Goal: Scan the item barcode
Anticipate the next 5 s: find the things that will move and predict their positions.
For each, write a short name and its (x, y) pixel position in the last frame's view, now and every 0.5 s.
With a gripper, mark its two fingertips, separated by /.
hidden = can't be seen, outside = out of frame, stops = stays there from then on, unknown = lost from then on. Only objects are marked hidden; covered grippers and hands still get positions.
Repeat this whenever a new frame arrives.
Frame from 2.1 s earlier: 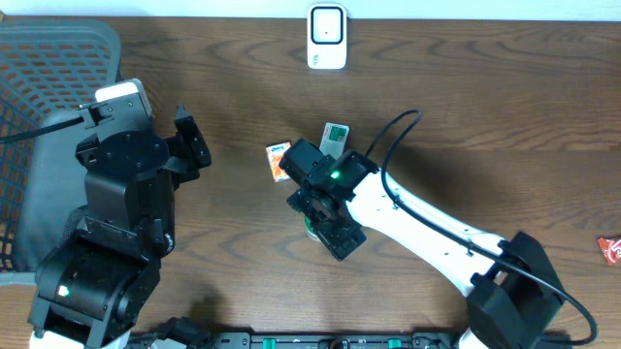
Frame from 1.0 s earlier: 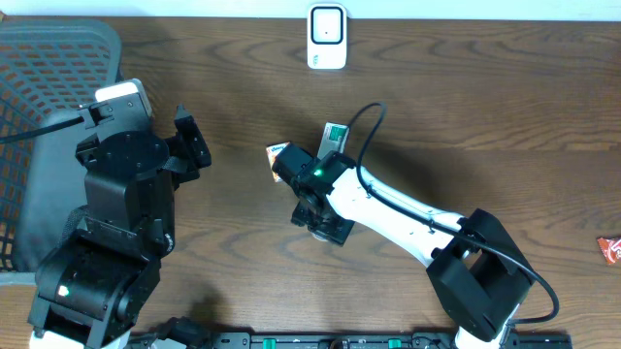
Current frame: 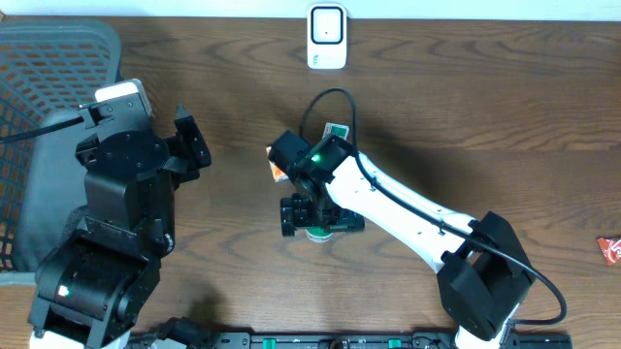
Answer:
white jar with green lid: (318, 227) (318, 227) (319, 228) (324, 230) (330, 229) (331, 228) (332, 228) (331, 226) (330, 224) (334, 226) (337, 228)
robot's right gripper: (295, 232)/(344, 232) (296, 217)/(335, 245) (311, 217)/(333, 239) (305, 223)/(332, 229) (318, 235)/(351, 218) (316, 235)/(363, 231) (308, 222)/(352, 235) (309, 222)/(341, 236) (312, 224)/(339, 233) (322, 238)/(360, 230) (325, 241)/(367, 236)

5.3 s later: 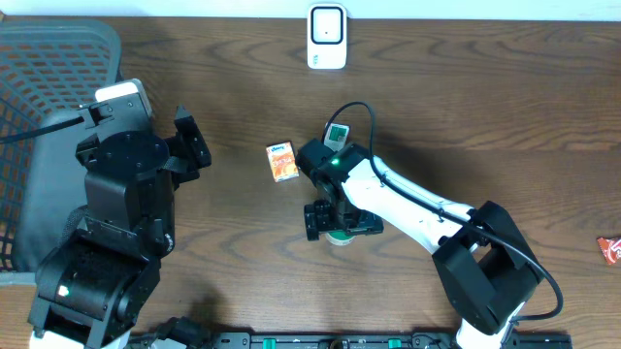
white jar with green lid: (340, 230) (340, 230) (340, 230) (338, 232) (336, 235) (333, 235) (331, 238) (331, 249) (326, 220) (323, 209) (317, 194)
robot's right gripper: (318, 236)/(362, 232) (314, 229)/(356, 226) (323, 232)/(352, 231) (320, 237)/(361, 235) (320, 239)/(360, 237) (311, 236)/(350, 231) (317, 241)/(345, 234) (314, 252)/(343, 251) (304, 219)/(330, 232) (302, 206)/(323, 225) (299, 204)/(320, 224)

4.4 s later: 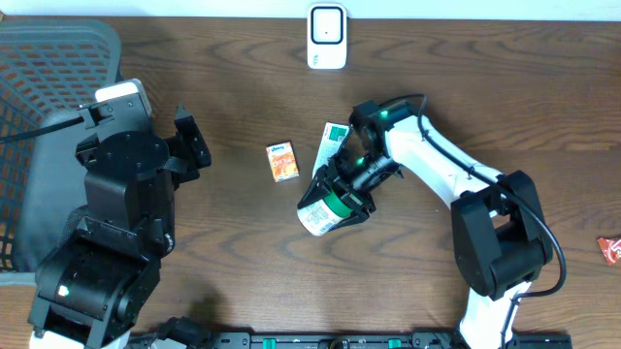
white jar with green lid: (324, 212) (318, 197) (313, 166) (319, 89) (326, 53) (326, 35) (333, 23) (366, 19) (441, 71) (548, 151) (607, 194)
robot's right gripper: (302, 208)/(324, 227) (300, 205)/(320, 225) (289, 153)/(304, 163) (303, 87)/(324, 84) (311, 62)/(334, 59) (309, 22)/(334, 19) (316, 23)/(341, 20) (327, 34)/(354, 31) (437, 89)/(471, 93) (552, 131)/(584, 148) (607, 182)/outside

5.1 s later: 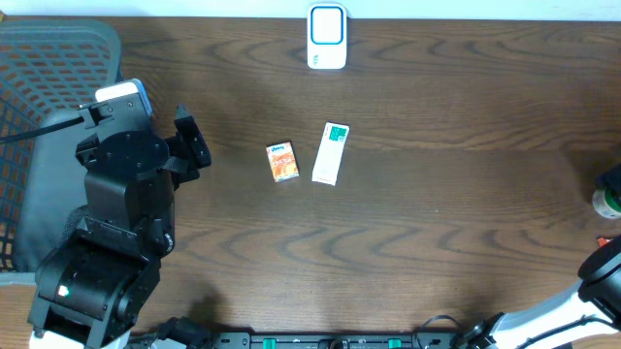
long white box with green label: (331, 153) (331, 153) (331, 153) (331, 153) (331, 153) (331, 153) (331, 153) (336, 156) (350, 173) (360, 184) (358, 187)
robot's right gripper: (607, 187)/outside (602, 190)/outside (595, 185)/outside (619, 133)/outside (382, 65)/(420, 80) (324, 126)/(358, 143) (314, 135)/(353, 151) (329, 145)/(356, 155) (343, 158)/(357, 161) (367, 181)/(381, 185) (353, 183)/(367, 188)

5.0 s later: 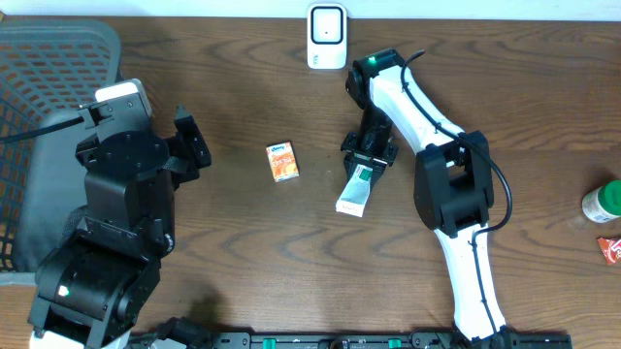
long white box with green label: (358, 187) (363, 194) (385, 234) (384, 232) (381, 227) (381, 227) (381, 227) (375, 225) (348, 221) (308, 212) (308, 212)
robot's right gripper: (353, 183)/(367, 188) (360, 192)/(374, 197) (381, 225)/(395, 229) (367, 217)/(404, 230) (345, 179)/(387, 190) (379, 174)/(421, 178) (441, 217)/(441, 217) (415, 248)/(415, 248) (361, 250)/(361, 250) (334, 233)/(334, 233) (322, 193)/(367, 192)

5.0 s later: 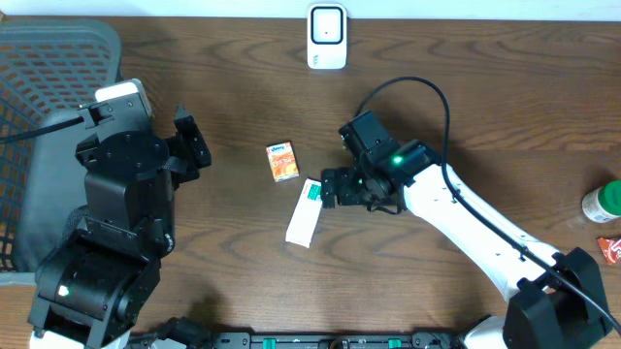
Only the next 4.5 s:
long white box with green label: (308, 212) (308, 212) (308, 212) (308, 212) (309, 214) (314, 219) (318, 223) stops
robot's left gripper: (119, 125)/(182, 110) (119, 125)/(182, 110) (119, 125)/(182, 110) (119, 125)/(182, 110) (119, 125)/(182, 110) (119, 125)/(182, 110) (119, 125)/(182, 110) (119, 125)/(182, 110) (121, 126)/(184, 111) (224, 158)/(273, 159)
robot's right gripper: (322, 193)/(367, 192) (321, 187)/(361, 188) (307, 175)/(351, 177) (297, 188)/(340, 190) (297, 196)/(338, 197) (305, 199)/(323, 199) (302, 212)/(343, 210) (305, 207)/(344, 204) (339, 195)/(353, 196) (335, 199)/(345, 202)

